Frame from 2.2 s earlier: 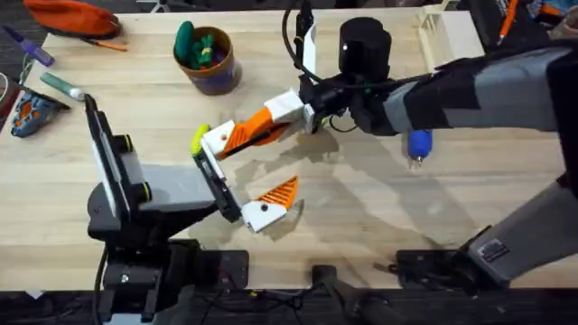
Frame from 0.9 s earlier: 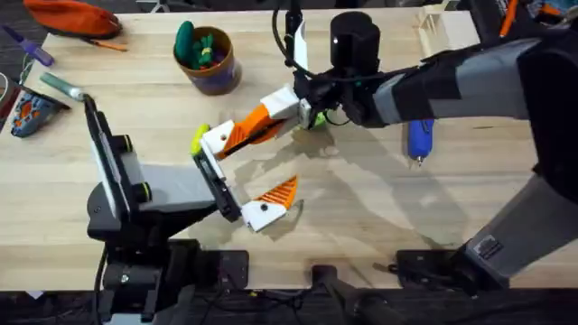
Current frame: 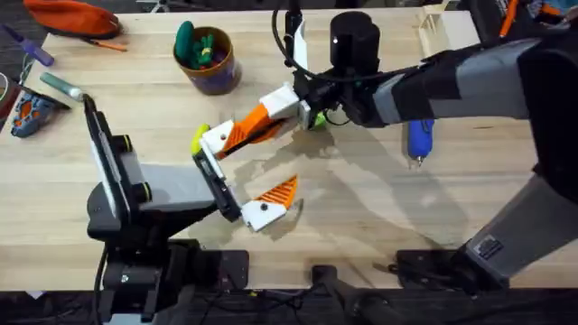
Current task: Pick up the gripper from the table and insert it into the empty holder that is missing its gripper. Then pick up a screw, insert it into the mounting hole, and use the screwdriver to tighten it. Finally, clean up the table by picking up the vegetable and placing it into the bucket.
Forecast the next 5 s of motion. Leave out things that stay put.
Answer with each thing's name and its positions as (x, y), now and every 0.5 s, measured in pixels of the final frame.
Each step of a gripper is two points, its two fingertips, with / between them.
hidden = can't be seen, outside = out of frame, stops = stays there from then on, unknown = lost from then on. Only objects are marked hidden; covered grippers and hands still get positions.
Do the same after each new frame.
right gripper: (240, 133)/(248, 143) (237, 128)/(250, 146) (241, 119)/(255, 143) (264, 94)/(273, 125) (291, 85)/(303, 107) (318, 84)/(335, 90) (340, 85)/(362, 77) (330, 99)/(356, 86) (319, 113)/(350, 95) (311, 124)/(343, 104) (310, 128)/(334, 113)

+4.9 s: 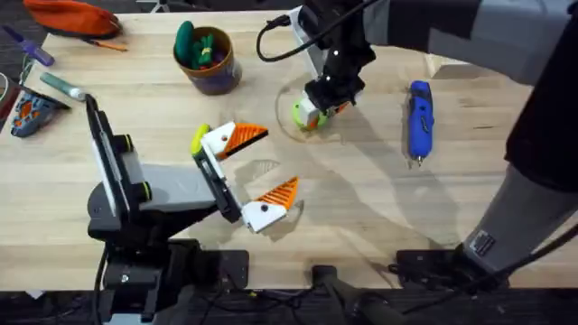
right gripper: (309, 129)/(335, 113) (315, 124)/(330, 115) (320, 119)/(325, 116) (320, 118)/(324, 116) (320, 117)/(324, 115) (320, 116)/(323, 115) (320, 116)/(323, 114) (318, 113)/(322, 111) (314, 101)/(319, 99) (318, 93)/(325, 89) (322, 85)/(331, 79)

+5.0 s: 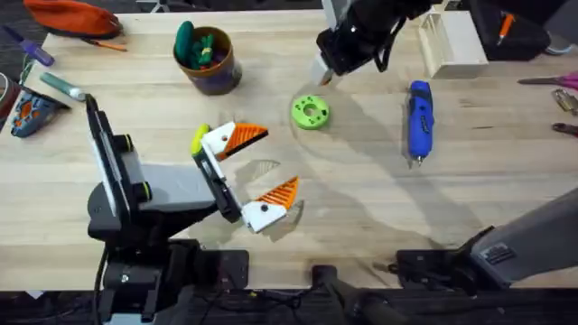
small black screw: (322, 112) (322, 112) (322, 112) hidden hidden hidden hidden hidden hidden (317, 110) (322, 93)
right gripper: (322, 85)/(331, 79) (308, 112)/(330, 97) (310, 125)/(330, 110) (311, 128)/(329, 114) (314, 125)/(324, 117) (317, 121)/(322, 117) (318, 119)/(322, 117) (319, 118)/(322, 116) (319, 117)/(322, 116) (316, 111)/(320, 109) (321, 91)/(325, 89)

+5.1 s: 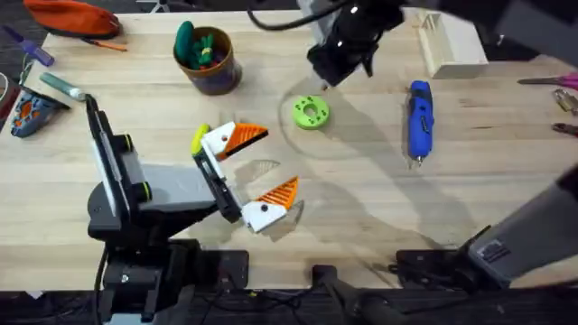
right gripper: (322, 87)/(326, 85) (341, 66)/(345, 64) (329, 81)/(333, 79) (285, 108)/(288, 106) (236, 128)/(239, 126) (224, 136)/(228, 135) stops

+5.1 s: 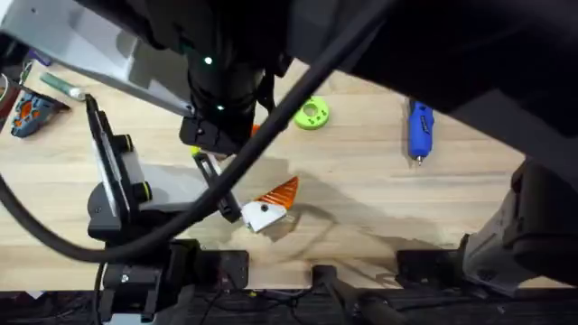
right gripper: (223, 139)/(227, 137) (223, 138)/(227, 137) (223, 139)/(227, 137) (223, 139)/(227, 137) (223, 139)/(227, 137) (221, 145)/(228, 134) (217, 157)/(233, 127) (222, 140)/(246, 104) (258, 113)/(286, 79) (345, 102)/(372, 72) (414, 110)/(469, 112)

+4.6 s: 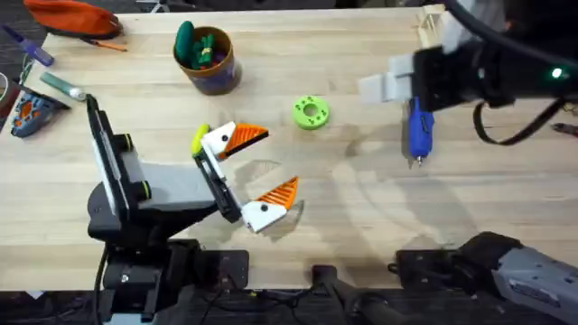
small black screw: (224, 138) (224, 138) (228, 144) (232, 151) (236, 158) stops
left gripper: (268, 132)/(297, 177) (268, 132)/(297, 177) (272, 138)/(293, 170) (276, 144)/(289, 164) (280, 150)/(284, 157) stops
right gripper: (364, 99)/(393, 72) (426, 113)/(489, 122) (428, 114)/(492, 123) (429, 114)/(495, 124) (430, 115)/(497, 125) (430, 112)/(496, 123) (417, 102)/(477, 112) (405, 100)/(459, 107) (400, 107)/(450, 111) (396, 114)/(443, 116) (395, 114)/(441, 117)

